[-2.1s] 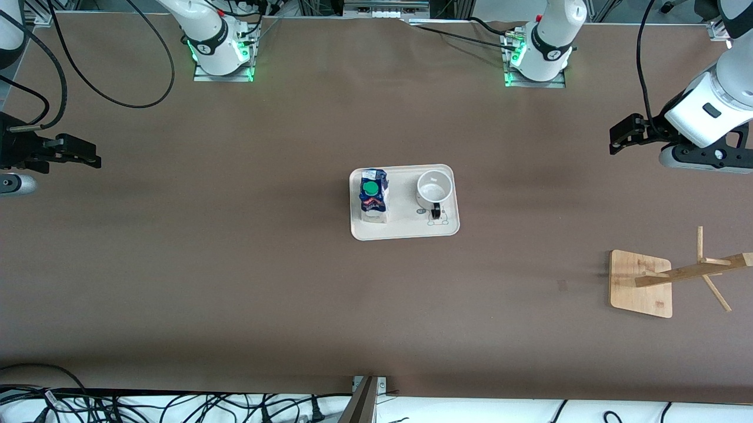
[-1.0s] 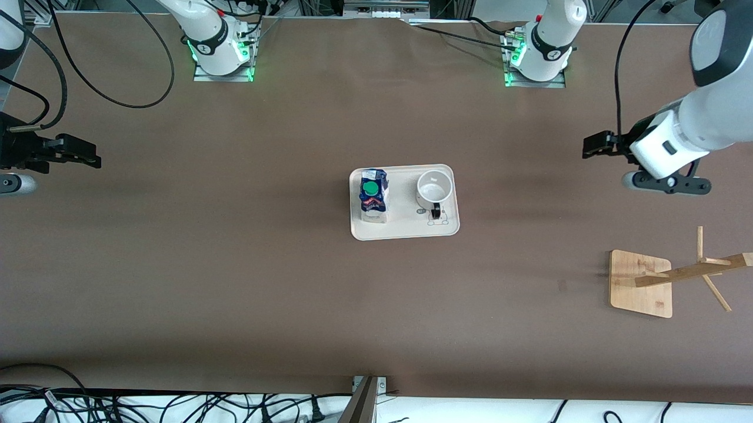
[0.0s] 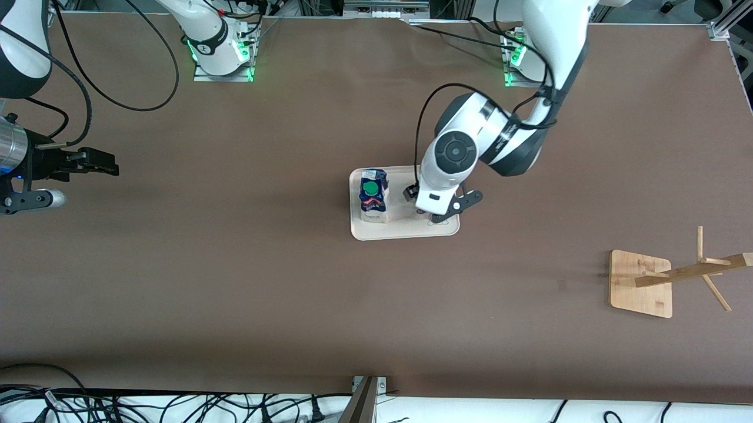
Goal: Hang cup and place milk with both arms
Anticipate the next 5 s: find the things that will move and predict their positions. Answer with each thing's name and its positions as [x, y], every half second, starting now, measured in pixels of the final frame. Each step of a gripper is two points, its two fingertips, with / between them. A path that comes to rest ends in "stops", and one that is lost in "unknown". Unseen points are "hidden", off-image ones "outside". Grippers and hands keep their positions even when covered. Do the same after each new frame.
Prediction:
white smiley mug: hidden hidden hidden hidden [594, 227] [640, 227] [685, 226] [694, 227] [695, 239] [690, 252] [689, 260]
robot's left gripper: [414, 193]/[443, 177] [404, 197]/[424, 186] [415, 195]/[417, 194] [468, 214]/[471, 213] [567, 222]/[569, 221] [636, 232]/[638, 231] [676, 222]/[679, 221] [679, 222]/[681, 222] [687, 225]/[690, 225] [657, 212]/[687, 212] [612, 176]/[657, 176]
robot's right gripper: [70, 176]/[115, 171] [81, 180]/[126, 174] [98, 181]/[142, 173] [121, 180]/[165, 169] [170, 177]/[212, 169] [233, 180]/[273, 179] [277, 176]/[316, 180] [318, 175]/[354, 182] [338, 174]/[372, 184] [354, 171]/[388, 180] [354, 173]/[387, 182]

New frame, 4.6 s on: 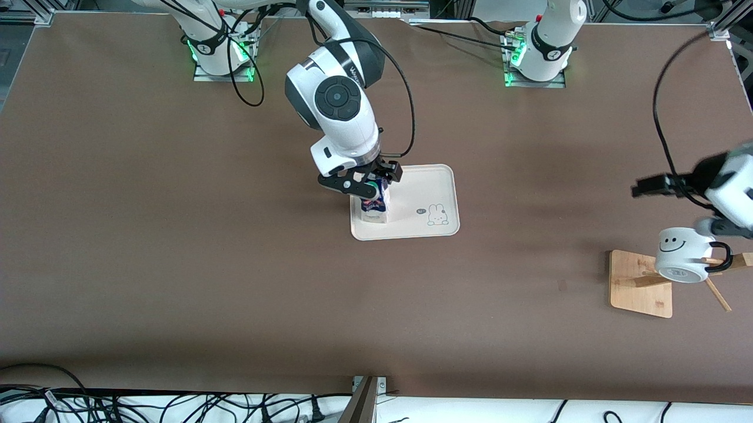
blue and white milk carton: [373, 195] [373, 195] [373, 195] [373, 195] [373, 195] [368, 192] [360, 184] [332, 185] [266, 196] [208, 207] [184, 211]
robot's left gripper: [636, 193]/[676, 194] [615, 183]/[660, 183] [638, 152]/[685, 153] [634, 140]/[683, 142] stops
robot's right gripper: [355, 171]/[388, 181] [353, 173]/[387, 183] [350, 178]/[383, 187] [350, 179]/[383, 188] [357, 183]/[386, 190] [369, 185]/[379, 187] [371, 176]/[373, 176] [350, 170]/[352, 170] [276, 176]/[279, 176] [193, 200]/[195, 199] [183, 205]/[186, 205]

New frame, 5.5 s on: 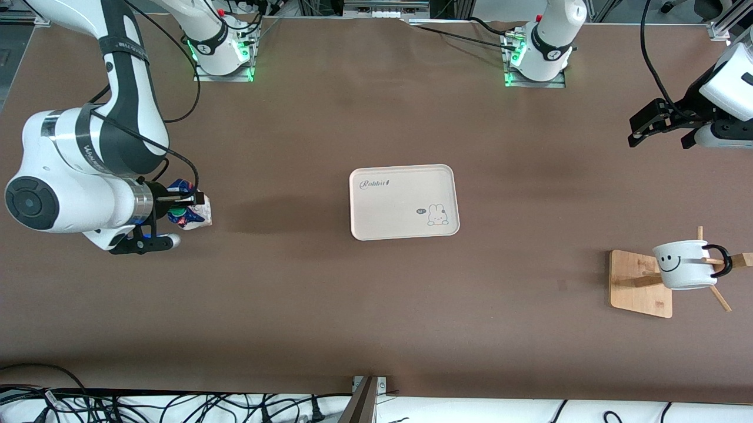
blue and white milk carton: [188, 206] [187, 202] [187, 204] [189, 202] [188, 201] [186, 197] [179, 196] stops
robot's right gripper: [188, 200]/[190, 200] [185, 200]/[187, 200] [185, 201]/[187, 200] [188, 197]/[190, 197] [184, 197]/[191, 196] [166, 191]/[197, 189] [147, 184]/[179, 180] [123, 172]/[159, 167] [76, 163]/[119, 155] [54, 168]/[102, 158] [44, 177]/[95, 167]

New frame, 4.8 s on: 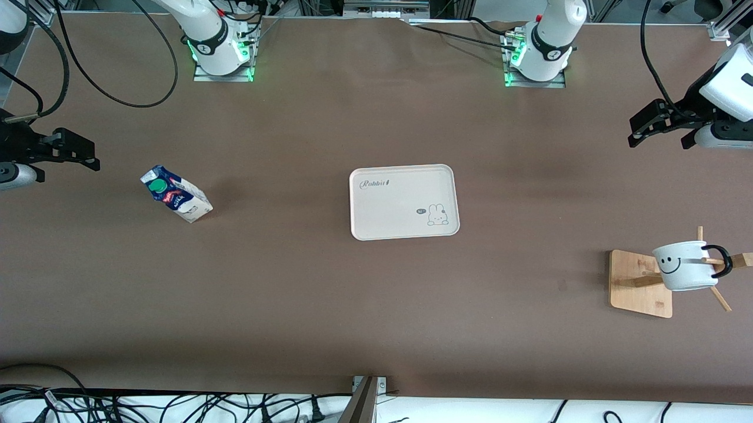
robot's right gripper: [45, 176]/[96, 166] [42, 178]/[92, 168] [42, 178]/[93, 169] [30, 176]/[82, 165] [33, 159]/[83, 151] [39, 156]/[89, 152] [39, 149]/[88, 146] [35, 143]/[87, 142] [30, 136]/[83, 135] [34, 135]/[87, 134] [39, 138]/[91, 136]

